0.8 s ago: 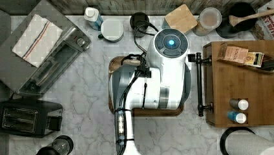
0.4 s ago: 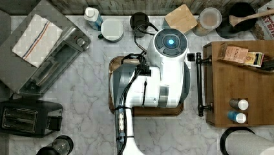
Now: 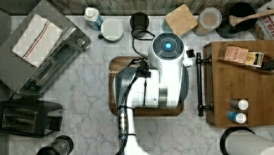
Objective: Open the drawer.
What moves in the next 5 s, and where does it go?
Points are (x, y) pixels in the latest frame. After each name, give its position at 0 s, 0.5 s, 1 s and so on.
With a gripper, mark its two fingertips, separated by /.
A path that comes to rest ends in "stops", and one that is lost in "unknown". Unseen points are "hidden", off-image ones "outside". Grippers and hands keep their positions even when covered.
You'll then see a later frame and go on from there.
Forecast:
wooden drawer with black handle: (231, 84) (231, 84) (231, 84) (231, 84) (231, 84) (231, 84) (231, 84) (231, 84) (227, 85) (215, 85) (199, 86)
gripper: (168, 78)/(149, 68) (179, 76)/(159, 72) (200, 72)/(180, 70) (214, 73)/(194, 72) (209, 75)/(190, 75) (205, 77)/(186, 78) (202, 78)/(184, 79) (202, 84)/(184, 84) (198, 85)/(181, 84) (185, 85)/(168, 86) (168, 86)/(151, 88)

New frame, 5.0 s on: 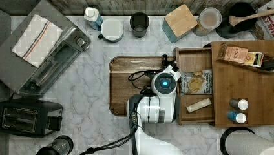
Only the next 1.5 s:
wooden drawer with black handle: (199, 86) (192, 86) stops
bag of potato chips: (197, 82) (191, 83) stops
beige wrapped snack bar: (199, 105) (192, 106) stops
gripper: (168, 86)/(151, 88) (159, 87)/(142, 88) stops

